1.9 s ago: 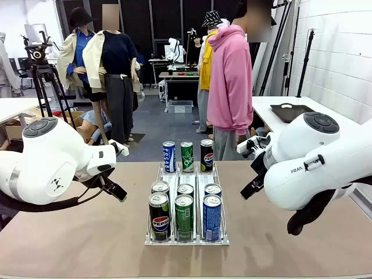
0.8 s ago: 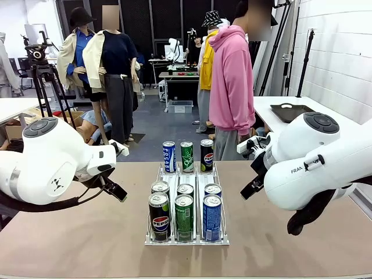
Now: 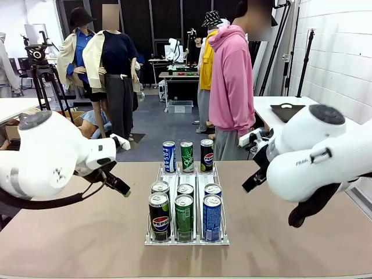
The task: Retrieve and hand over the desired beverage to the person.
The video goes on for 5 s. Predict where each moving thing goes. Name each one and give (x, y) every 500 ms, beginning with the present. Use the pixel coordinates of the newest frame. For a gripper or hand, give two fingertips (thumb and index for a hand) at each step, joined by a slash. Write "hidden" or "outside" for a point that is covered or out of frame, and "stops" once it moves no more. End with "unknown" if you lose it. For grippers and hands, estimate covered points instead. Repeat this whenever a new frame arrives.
dark brown serving tray: (295, 114) (295, 114) (298, 114) (297, 107) (283, 98) (239, 98) (205, 109) (192, 122) (187, 128) stops
hand on the left: (250, 144)/(248, 149) (260, 124)/(257, 131) (311, 112)/(309, 120) (304, 106)/(305, 113) (272, 96)/(273, 104) (214, 92)/(209, 102) (179, 103)/(171, 112) (167, 118)/(157, 125) (163, 123)/(152, 131) stops
hand on the right: outside outside outside (289, 88)/(287, 94) (286, 82)/(288, 89) (258, 84)/(266, 92) (233, 97)/(241, 106) (224, 113)/(230, 121) (220, 120)/(226, 127) (219, 121)/(225, 128) (223, 126)/(227, 131)
robot's left gripper: (127, 194)/(110, 183) (100, 163)/(88, 162) (58, 132)/(54, 145) (16, 118)/(18, 135) (15, 109)/(18, 127) stops
robot's right gripper: (264, 177)/(245, 190) (288, 149)/(271, 153) (313, 133)/(307, 119) (352, 126)/(360, 105) (357, 127)/(367, 105) stops

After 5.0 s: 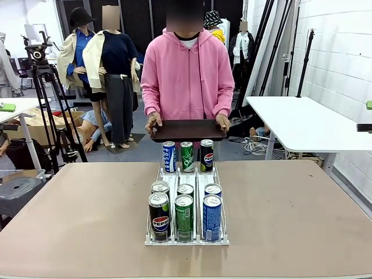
dark brown serving tray: (188, 130) (190, 135) (191, 136) stops
green soda can: (187, 157) (187, 157) (187, 157) (187, 156) (188, 128) (188, 104) (188, 95) (188, 95) (188, 106) (188, 130) (188, 155)
hand on the left: (161, 124)/(151, 133) (180, 129)/(173, 138) (194, 151)/(179, 158) (194, 150)/(180, 157) (195, 124)/(181, 129) (195, 102)/(182, 105) (195, 94)/(182, 95) (195, 93)/(182, 94) (195, 105)/(182, 106) (195, 126)/(181, 129) (195, 149)/(181, 154)
hand on the right: (223, 126)/(227, 131) (223, 130)/(228, 135) (226, 132)/(231, 137) stops

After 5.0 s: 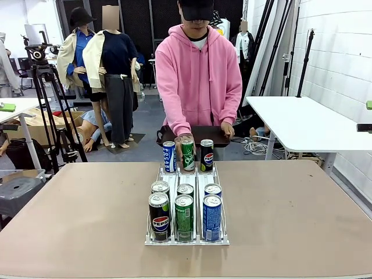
hand on the left: (195, 149)/(181, 154) (191, 141)/(180, 147) (168, 131)/(159, 139) (161, 128)/(151, 135) (161, 127)/(150, 135) (161, 127)/(150, 135) (162, 127)/(150, 135) (161, 127)/(149, 135) (161, 127)/(150, 135) stops
hand on the right: (227, 133)/(233, 137) (227, 133)/(233, 137) (225, 133)/(231, 137) (223, 130)/(227, 134) (221, 129)/(226, 133) (221, 129)/(227, 133) (222, 129)/(227, 134) (221, 130)/(226, 134) (221, 130)/(226, 134) (223, 130)/(228, 134) (224, 129)/(229, 134)
robot's left gripper: (15, 110)/(18, 128) (15, 110)/(18, 128) (16, 110)/(19, 127) (21, 102)/(31, 123) (31, 105)/(42, 123) (79, 114)/(78, 125) (120, 118)/(110, 122) (147, 129)/(134, 127) (166, 144)/(150, 136) (182, 157)/(164, 146) (184, 177)/(165, 163)

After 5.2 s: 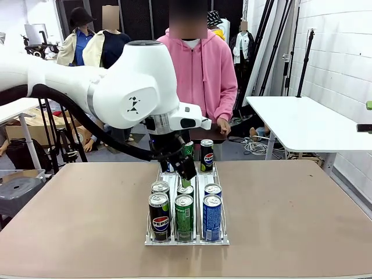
robot's left gripper: (186, 186)/(166, 172) (186, 193)/(165, 179) (186, 193)/(166, 178) (187, 193)/(166, 178) (193, 199)/(169, 185) (196, 203)/(172, 190) (198, 205)/(174, 192) (198, 206)/(175, 194) (200, 207)/(176, 196) (199, 210)/(174, 199) (198, 214)/(174, 202)

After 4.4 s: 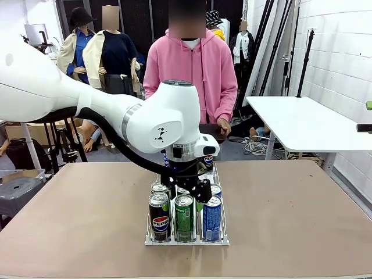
green soda can: (184, 218) (184, 218) (184, 218) (184, 218) (184, 217) (183, 207) (183, 177) (173, 157) (160, 139) (138, 124) (115, 127)
green soda can: (185, 205) (185, 205) (185, 205) (185, 205) (185, 205) (185, 207) (183, 215) (184, 217) stops
robot's left gripper: (199, 209)/(175, 198) (198, 214)/(174, 202) (195, 213)/(176, 204) (193, 213)/(178, 206) (193, 213)/(178, 206) (194, 203)/(179, 196) (196, 175)/(180, 170) (182, 143)/(165, 139) (169, 131)/(151, 128) (145, 115)/(129, 112) (125, 119)/(108, 116)

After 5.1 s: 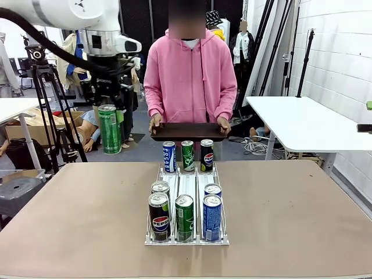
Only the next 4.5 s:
dark brown serving tray: (189, 132) (188, 130) (187, 128) (187, 122) (189, 118) (188, 135) (187, 148) (185, 150) stops
green soda can: (110, 129) (102, 136) (95, 143) (90, 147) (90, 147) (90, 147) (91, 145) (94, 130) (125, 121) (152, 115)
hand on the left: (158, 125)/(151, 132) (158, 123)/(149, 130) (158, 121)/(148, 128) (157, 115)/(146, 124) (152, 108)/(140, 120) (144, 125)/(129, 138) (141, 139)/(124, 151) (138, 140)/(121, 152) (131, 138)/(120, 152) (129, 140)/(120, 152)
hand on the right: (224, 128)/(229, 133) (222, 125)/(228, 130) (221, 122)/(226, 128) (222, 115)/(228, 122) (230, 105)/(240, 115) (237, 120)/(251, 133) (237, 130)/(252, 143) (235, 131)/(251, 144) (239, 135)/(252, 146) (242, 138)/(253, 148)
robot's left gripper: (120, 121)/(103, 118) (98, 135)/(81, 133) (98, 138)/(82, 137) (99, 138)/(82, 137) (99, 138)/(82, 137) (99, 138)/(82, 137) (99, 139)/(82, 137) (104, 122)/(86, 120) (134, 112)/(118, 111) (165, 105)/(150, 104)

